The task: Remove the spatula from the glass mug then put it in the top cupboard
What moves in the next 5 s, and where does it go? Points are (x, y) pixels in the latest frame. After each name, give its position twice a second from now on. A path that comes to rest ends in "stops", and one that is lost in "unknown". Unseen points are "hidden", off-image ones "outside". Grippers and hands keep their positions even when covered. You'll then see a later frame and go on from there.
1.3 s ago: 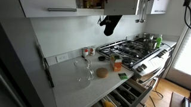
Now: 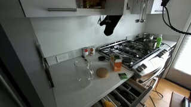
white cupboard door with metal handle: (116, 7) (114, 7) (110, 7) (111, 7) (111, 7) (109, 7) (105, 7) (100, 8) (96, 8) (93, 8) (93, 8)

